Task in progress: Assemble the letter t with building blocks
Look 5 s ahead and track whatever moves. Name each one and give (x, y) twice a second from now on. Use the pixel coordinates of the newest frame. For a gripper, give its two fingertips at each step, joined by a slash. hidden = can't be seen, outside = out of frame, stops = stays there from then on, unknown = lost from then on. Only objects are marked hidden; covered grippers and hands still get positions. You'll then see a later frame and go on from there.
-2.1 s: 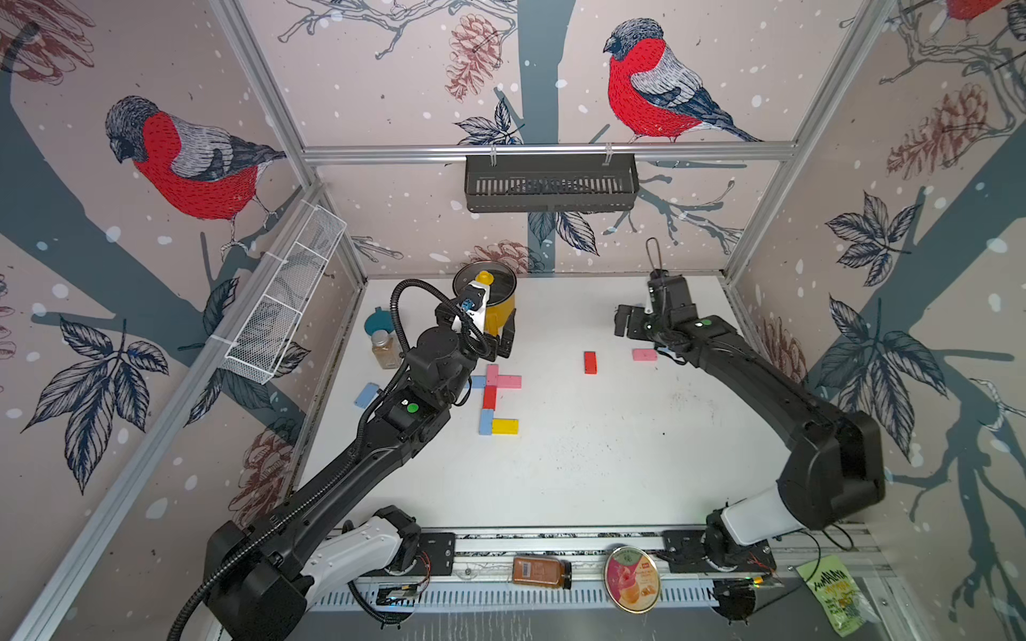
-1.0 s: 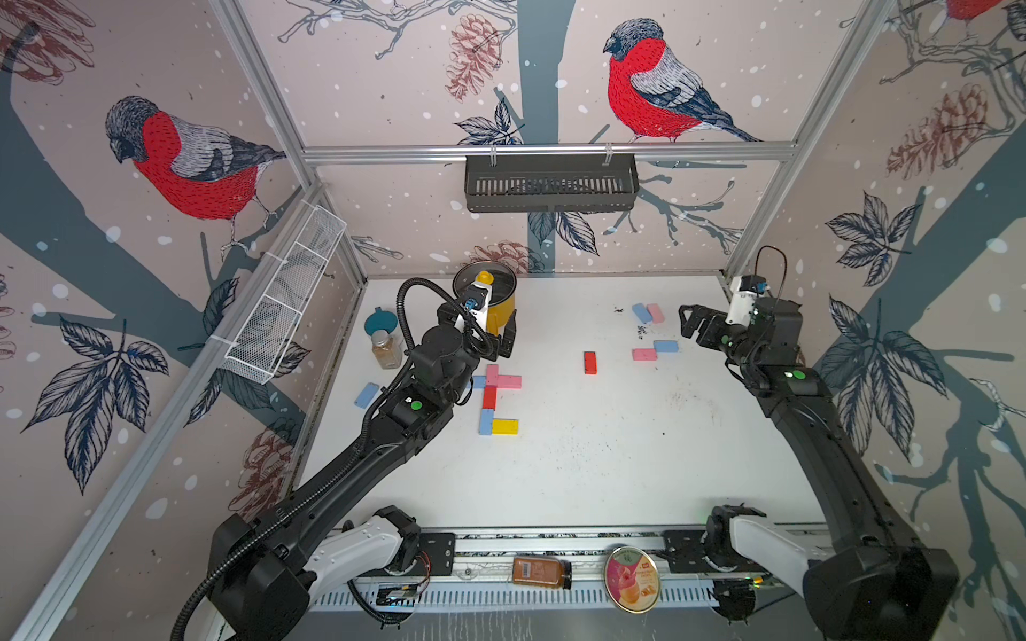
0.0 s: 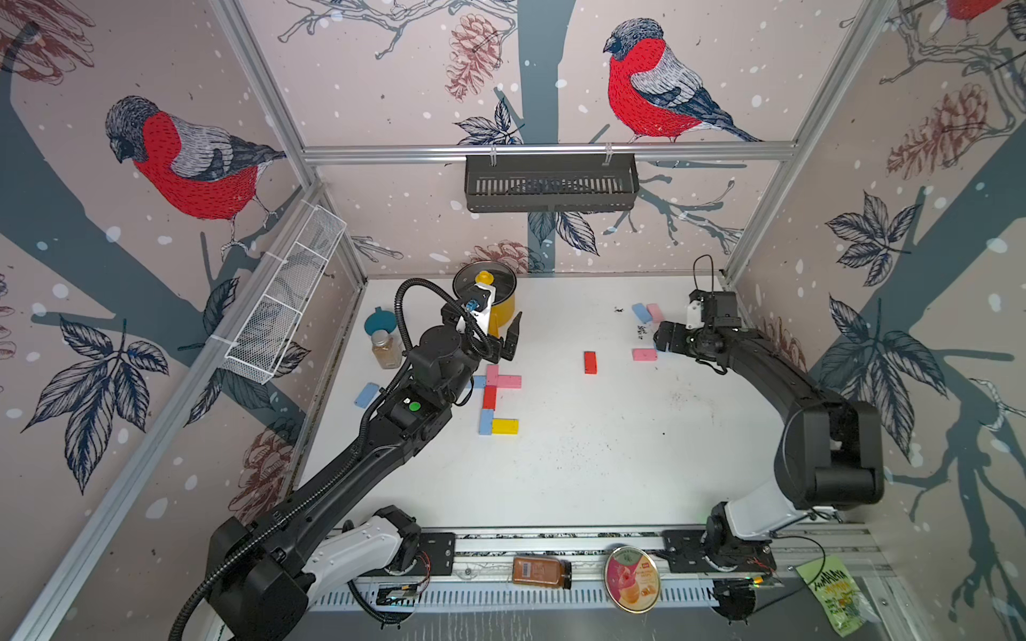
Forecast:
robot's right gripper: (655, 337)/(690, 344) (637, 341)/(665, 345) (635, 336)/(657, 337) (637, 339)/(660, 340) (638, 351)/(663, 351) (644, 358)/(669, 360) (639, 349)/(670, 356) (639, 351)/(669, 359) (651, 361)/(674, 367) stops

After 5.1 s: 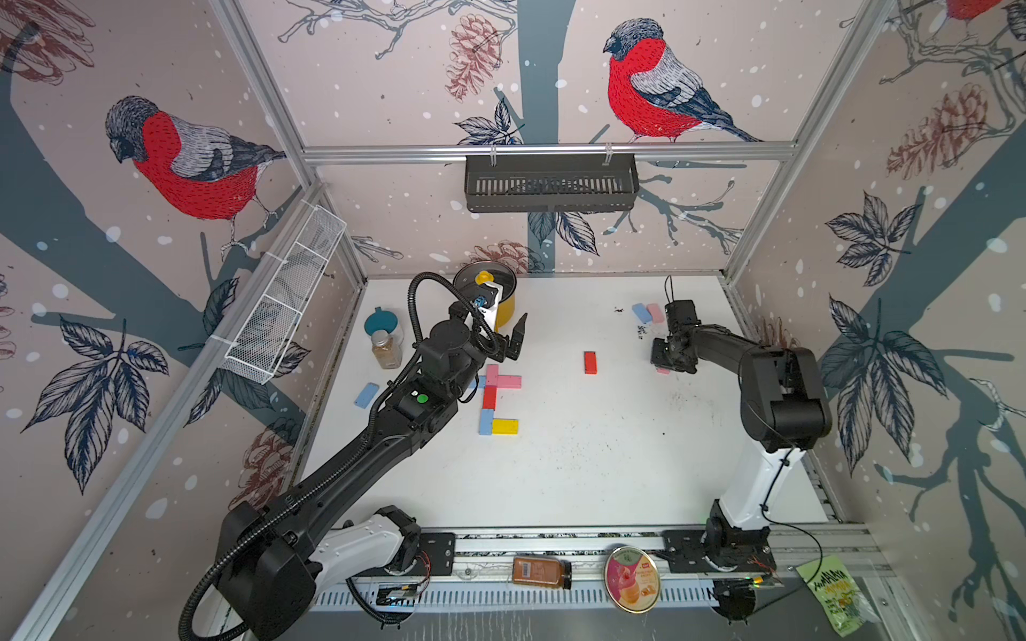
pink block: (662, 364) hidden hidden (626, 306) (596, 313) (566, 341) (561, 361) (563, 370) stops
robot's right gripper: (658, 360)/(668, 362) (656, 349)/(667, 350) (637, 320)/(648, 318) (622, 312)/(633, 307) (587, 319)/(594, 309) (564, 349)/(567, 338) (562, 366)/(562, 356) (563, 377)/(562, 366) stops

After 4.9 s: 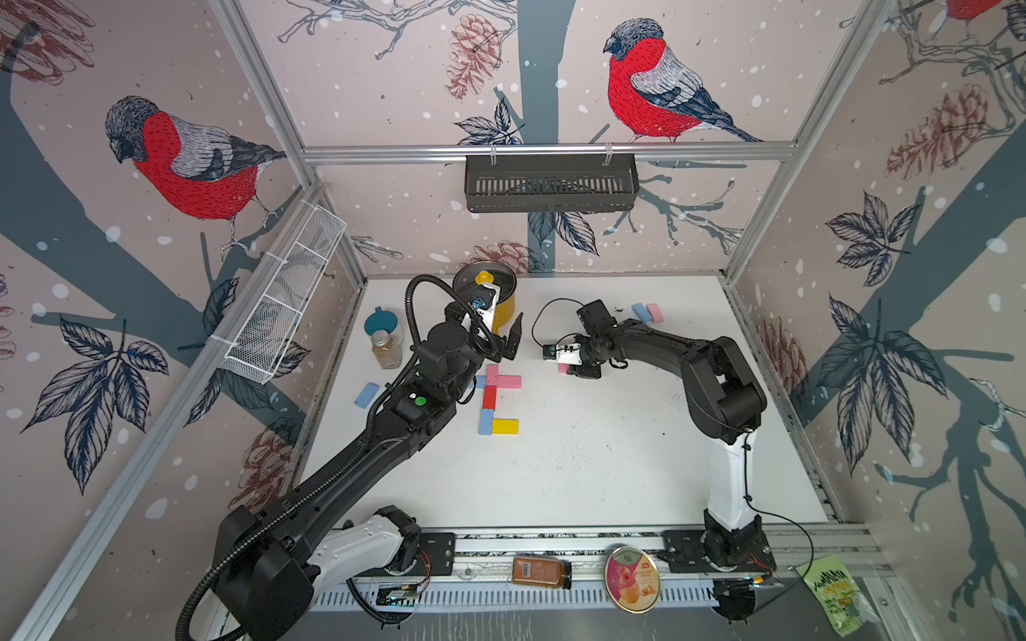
robot's right gripper: (569, 373)/(569, 362) (571, 372)/(571, 362) (571, 372)/(571, 362) (572, 374)/(572, 362) (572, 374)/(572, 357) (573, 372)/(574, 348) (578, 326)/(589, 303) (664, 284)/(687, 295) (669, 310)/(679, 318) (660, 319)/(668, 323) (653, 326)/(661, 328)

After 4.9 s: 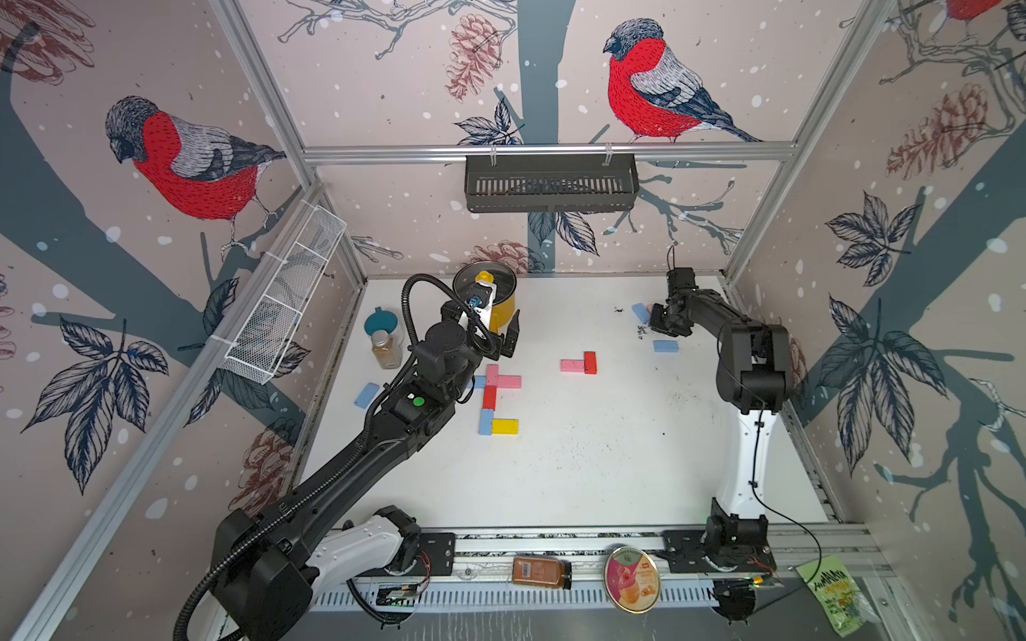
blue block: (665, 346) (665, 346) (665, 346) (669, 354) (681, 358) (683, 360) hidden hidden hidden (623, 358) (616, 369)
robot's right gripper: (654, 326)/(661, 329) (654, 332)/(662, 333) (653, 334)/(660, 335) (656, 347)/(663, 348) (666, 352)/(682, 355) (675, 354)/(700, 358) (674, 359)/(690, 361) (676, 359)/(685, 360) (661, 344)/(671, 343) (620, 355)/(626, 347) (617, 373)/(620, 363)

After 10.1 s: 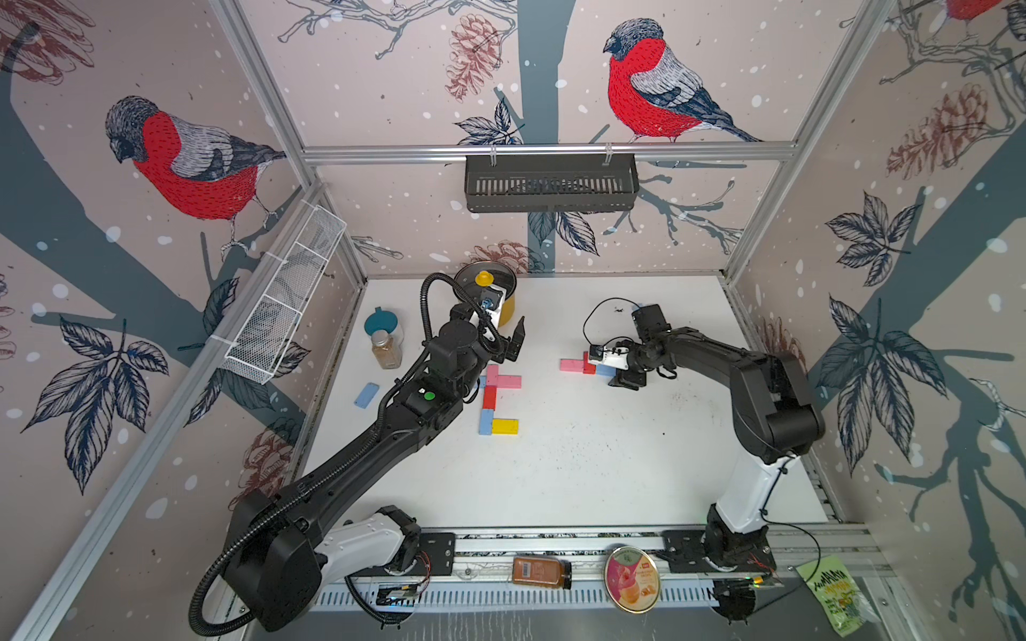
robot's right gripper: (610, 384)/(611, 360) (612, 355)/(629, 316) (655, 289)/(693, 273) (676, 286)/(718, 284) (672, 283)/(713, 286) (654, 283)/(689, 289) (640, 298)/(669, 304) (632, 302)/(653, 305) (631, 303)/(648, 304) (625, 304)/(642, 304) (629, 312)/(643, 313)

